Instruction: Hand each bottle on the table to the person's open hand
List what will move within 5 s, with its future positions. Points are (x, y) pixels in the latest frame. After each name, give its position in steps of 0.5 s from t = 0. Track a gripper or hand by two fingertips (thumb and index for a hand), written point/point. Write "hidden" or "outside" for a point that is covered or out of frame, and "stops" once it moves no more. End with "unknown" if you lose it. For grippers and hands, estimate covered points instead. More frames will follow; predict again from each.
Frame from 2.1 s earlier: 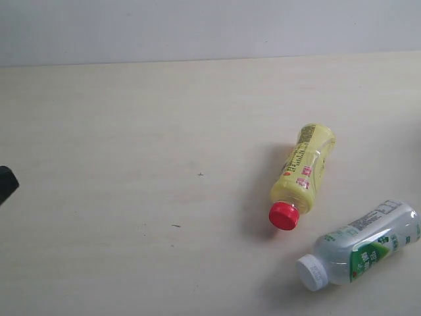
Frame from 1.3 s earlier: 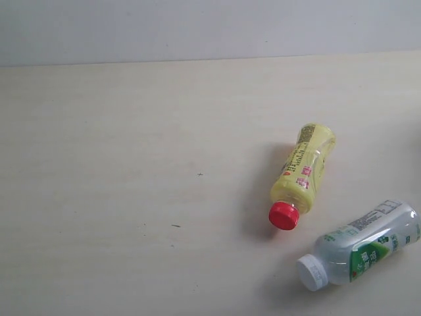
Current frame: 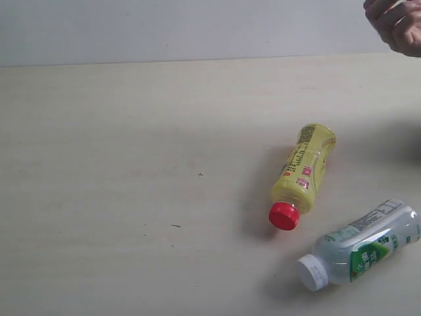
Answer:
white bottle with green label: (362, 245) (362, 245) (362, 245) (362, 245) (362, 245) (362, 245) (362, 245) (362, 245) (358, 245) (353, 244) (351, 233)
person's hand: (385, 0)/(367, 2) (339, 18)/(328, 34) (316, 52)/(288, 72) (316, 56)/(288, 75) (317, 51)/(285, 78) (319, 52)/(282, 79) (318, 53)/(284, 80) (318, 55)/(285, 81) (318, 56)/(284, 83) (317, 58)/(284, 85) (316, 59)/(283, 88)
robot's right gripper: outside outside outside outside outside/(420, 174) (415, 252)/(386, 188) (403, 269)/(376, 199) (387, 263)/(360, 191) (380, 270)/(348, 204) (370, 261)/(350, 216) (367, 250)/(350, 204)

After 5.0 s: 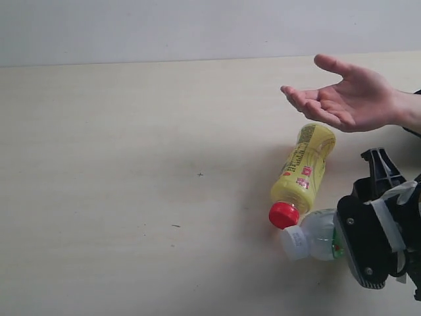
white bottle with green label: (351, 233) (365, 126) (397, 36) (365, 64) (346, 81) (344, 80) (343, 80) (341, 79) hidden hidden hidden
person's hand: (316, 59)/(283, 88) (315, 62)/(282, 92) (315, 60)/(281, 92) (319, 59)/(285, 86) (322, 59)/(287, 81) (325, 57)/(289, 78) (327, 55)/(290, 75) (330, 54)/(292, 72) outside outside outside
robot's right gripper: (367, 250)/(350, 204) (359, 164)/(380, 116) (371, 36)/(420, 16) (328, 81)/(369, 63) (326, 93)/(366, 76) (324, 97)/(376, 73) (325, 97)/(376, 72) (336, 68)/(394, 43) (349, 75)/(404, 59) outside (414, 149)/(415, 148)

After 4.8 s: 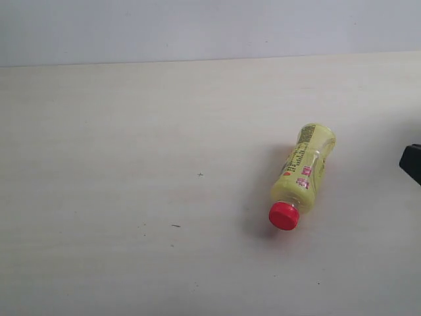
person's hand: outside outside outside outside outside (339, 17)/(301, 55) (309, 50)/(266, 97) (306, 53)/(265, 97) (303, 52)/(263, 93) (302, 47)/(260, 84) (304, 41)/(260, 77)
robot's right gripper: (405, 155)/(406, 155) outside outside outside outside outside outside outside (364, 60)/(404, 62) (278, 88)/(330, 91) (327, 132)/(390, 142)

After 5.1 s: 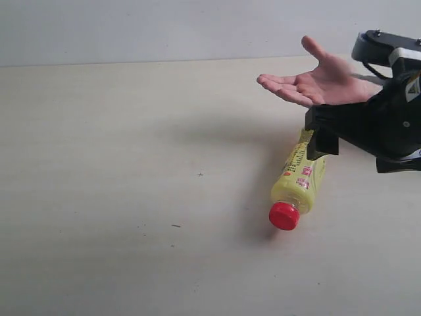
yellow bottle with red cap: (303, 174) (303, 174) (303, 174) (303, 174) (304, 176) (311, 180) (327, 196) (345, 149) (337, 90) (327, 80) (322, 90)
person's hand: (305, 39)/(261, 76) (303, 42)/(261, 79) (304, 42)/(261, 79) (304, 42)/(261, 79) (302, 46)/(261, 81) (301, 49)/(260, 81) (301, 50)/(260, 81) (300, 52)/(260, 83) (302, 49)/(261, 82) (318, 35)/(266, 73) (321, 32)/(272, 65)
robot's right gripper: (313, 150)/(379, 162) (283, 164)/(353, 182) (278, 157)/(343, 178) (271, 163)/(333, 182) (279, 177)/(324, 190) (293, 187)/(331, 192) (305, 208)/(344, 206) (323, 165)/(367, 161) (312, 88)/(355, 82) (316, 94)/(353, 84) (304, 105)/(339, 96)

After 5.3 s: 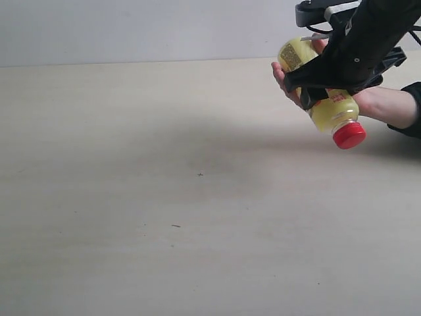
yellow bottle with red cap: (320, 90) (327, 86) (381, 36) (417, 3) hidden hidden hidden hidden hidden hidden hidden
person's hand: (316, 37)/(274, 64) (319, 35)/(281, 61) (361, 14)/(329, 26) (388, 0)/(360, 3) outside outside outside outside outside outside outside
robot's right gripper: (303, 104)/(339, 95) (297, 91)/(351, 78) (349, 40)/(399, 32) outside outside outside outside outside outside outside outside

